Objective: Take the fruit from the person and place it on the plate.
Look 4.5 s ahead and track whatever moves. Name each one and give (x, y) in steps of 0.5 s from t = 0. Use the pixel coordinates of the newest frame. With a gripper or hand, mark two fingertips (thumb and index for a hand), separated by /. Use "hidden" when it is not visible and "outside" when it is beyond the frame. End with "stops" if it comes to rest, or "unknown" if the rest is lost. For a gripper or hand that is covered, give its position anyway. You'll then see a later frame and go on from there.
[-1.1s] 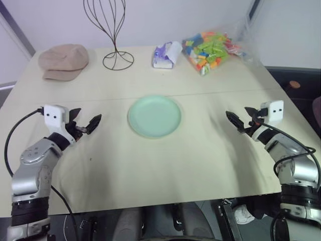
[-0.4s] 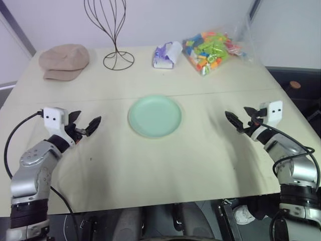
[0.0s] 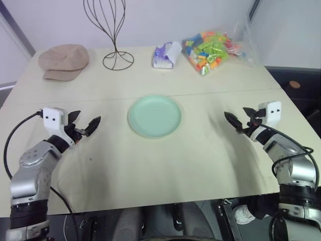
orange: hidden hidden (257, 49) (166, 62) (148, 71) (146, 69) (144, 66) (139, 75) (137, 92) (139, 102)
left gripper: (81, 110)/(100, 116) (80, 111)/(100, 116) (78, 111)/(98, 116) (79, 110)/(99, 116) (81, 109)/(101, 116) (95, 75)/(112, 88) (126, 56)/(143, 67) (139, 63)/(155, 74) (140, 84)/(153, 95) (144, 97)/(154, 108)
right gripper: (243, 107)/(224, 112) (242, 106)/(223, 110) (242, 106)/(223, 111) (239, 107)/(222, 113) (222, 113)/(215, 124) (221, 102)/(213, 114) (222, 102)/(211, 112) stops
person's hand: outside outside (241, 39)/(238, 48) (166, 45)/(159, 59) (146, 55)/(143, 67) (144, 52)/(142, 65) (141, 49)/(141, 63) outside outside outside

